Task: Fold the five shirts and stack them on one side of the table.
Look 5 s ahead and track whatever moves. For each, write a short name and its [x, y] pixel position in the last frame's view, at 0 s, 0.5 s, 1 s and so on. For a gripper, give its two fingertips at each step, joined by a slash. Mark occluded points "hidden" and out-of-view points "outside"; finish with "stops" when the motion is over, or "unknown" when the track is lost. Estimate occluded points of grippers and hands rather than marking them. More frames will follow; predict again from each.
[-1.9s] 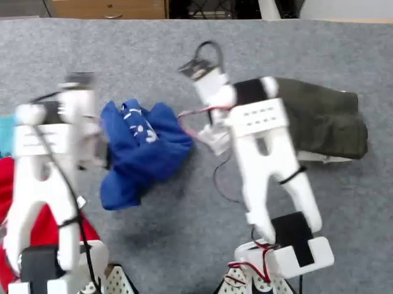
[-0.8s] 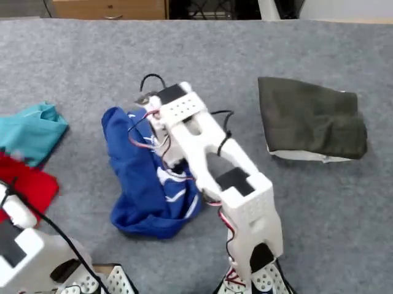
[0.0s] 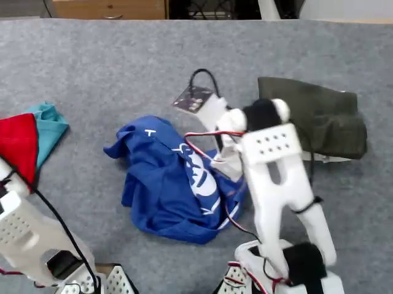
blue printed shirt: [177, 181] [178, 181] [176, 169] [175, 143] [174, 96] [159, 92] [160, 101] [177, 99] [191, 96] [193, 95] [180, 95]
left gripper: [5, 170]/[1, 173] [6, 112]/[0, 132] [40, 170]/[29, 175] [76, 196]/[63, 194] [116, 174]/[105, 175] [103, 174]/[92, 175] [106, 173]/[93, 174] [142, 162]/[128, 164] [175, 150]/[160, 153] [186, 139]/[172, 140] [161, 128]/[155, 129]
right gripper: [234, 180]/[241, 176] [194, 170]/[211, 163] [178, 143]/[188, 138] [170, 105]/[176, 102] [175, 51]/[182, 48] [154, 44]/[161, 41] [158, 65]/[164, 61] [190, 82]/[196, 80] [216, 96]/[222, 94] [219, 95]/[225, 93] [222, 92]/[228, 90]

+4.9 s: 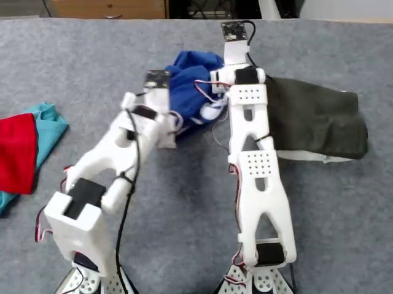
blue printed shirt: [192, 95] [130, 96] [67, 97] [100, 144] [157, 185] [157, 186] [157, 186] [157, 186] [157, 186] [156, 183] [163, 177]
left gripper: [171, 135]/[166, 136] [120, 101]/[114, 101] [69, 66]/[62, 66] [136, 120]/[129, 122] [205, 157]/[190, 162] [112, 139]/[92, 146] [52, 161]/[33, 169] [64, 176]/[41, 188] [113, 170]/[89, 181] [118, 167]/[99, 175] [100, 156]/[84, 165]
right gripper: [220, 94]/[225, 92] [230, 83]/[239, 81] [241, 73]/[253, 69] [261, 79]/[277, 76] [277, 87]/[294, 86] [210, 109]/[227, 105] [180, 126]/[196, 121] [200, 126]/[216, 122] [183, 138]/[194, 133] [190, 124]/[197, 121] [220, 115]/[226, 113]

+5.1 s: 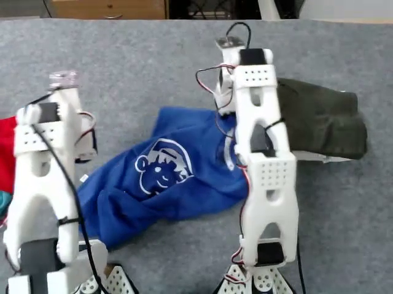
blue printed shirt: [165, 176] [162, 182] [164, 183] [164, 184] [156, 191] [151, 197] [155, 201] [160, 204] stops
left gripper: [96, 154]/[80, 162] [91, 186]/[77, 187] [108, 198]/[95, 199] [115, 207]/[104, 208] [85, 201]/[78, 203] [61, 199]/[56, 200] [61, 208]/[56, 210] [61, 218]/[56, 220] [61, 222]/[56, 224] [60, 222]/[55, 224] [58, 221]/[53, 222]
right gripper: [227, 114]/[233, 112] [243, 148]/[252, 144] [219, 133]/[232, 130] [203, 129]/[217, 125] [215, 165]/[226, 161] [225, 192]/[233, 188] [221, 184]/[233, 179] [217, 176]/[232, 170] [200, 167]/[216, 160] [176, 156]/[191, 150] [169, 154]/[182, 147]

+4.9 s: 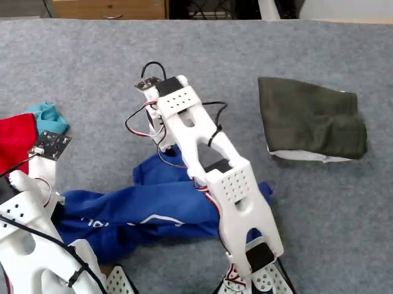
blue printed shirt: [162, 205] [162, 205] [162, 205] [162, 205] [162, 205] [162, 204] [162, 203] [168, 194] [173, 185] [176, 180] [176, 180]
left gripper: [58, 221]/[53, 222] [57, 221]/[52, 222] [56, 221]/[52, 222] [56, 221]/[52, 222] [56, 221]/[52, 222] [56, 221]/[52, 222] [56, 221]/[52, 222] [83, 183]/[70, 186] [109, 145]/[88, 149] [132, 130]/[105, 137] [119, 133]/[104, 137]
right gripper: [170, 154]/[182, 148] [167, 151]/[178, 145] [166, 149]/[177, 142] [167, 148]/[180, 142] [168, 151]/[178, 145] [172, 148]/[180, 143] [176, 145]/[182, 142] [204, 130]/[210, 127] [231, 116]/[237, 113] [250, 107]/[256, 105] [251, 107]/[257, 105]

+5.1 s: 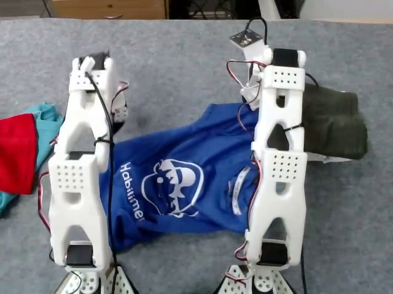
blue printed shirt: [176, 180] [175, 178] [177, 164] [179, 150] [178, 151] [176, 169] [171, 175] [164, 173] [157, 168] stops
left gripper: [115, 132]/[103, 136] [127, 160]/[112, 159] [125, 145]/[115, 146] [124, 130]/[117, 132] [130, 159]/[117, 158] [109, 202]/[101, 203] [90, 210]/[84, 210] [74, 201]/[68, 201] [59, 186]/[53, 185] [79, 134]/[60, 134] [123, 120]/[105, 126]
right gripper: [251, 107]/[257, 105] [240, 103]/[246, 100] [242, 103]/[248, 100] [245, 102]/[251, 100] [258, 110]/[264, 108] [264, 111]/[270, 109] [265, 112]/[271, 109] [264, 113]/[271, 111] stops

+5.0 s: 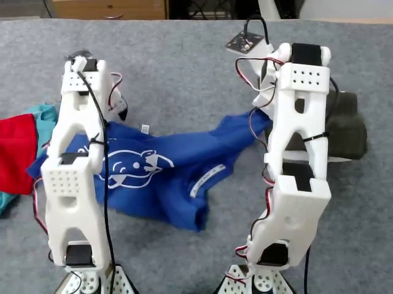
blue printed shirt: [157, 168] [157, 168] [157, 168] [157, 168] [157, 168] [157, 168] [157, 168] [157, 168] [161, 153] [165, 110] [161, 80]
left gripper: [123, 120]/[105, 126] [120, 115]/[103, 121] [119, 119]/[102, 123] [124, 121]/[107, 124] [128, 120]/[112, 124] [131, 118]/[114, 124] [131, 118]/[115, 124] [123, 124]/[115, 126] [107, 101]/[101, 102] [56, 51]/[50, 53] [7, 35]/[1, 36]
right gripper: [264, 115]/[270, 113] [264, 115]/[270, 113] [264, 115]/[270, 113] [262, 115]/[268, 113] [260, 115]/[266, 113] [260, 115]/[266, 113] [260, 115]/[266, 113] [260, 115]/[266, 113] [260, 91]/[267, 88] [276, 39]/[284, 36] [300, 16]/[309, 13]

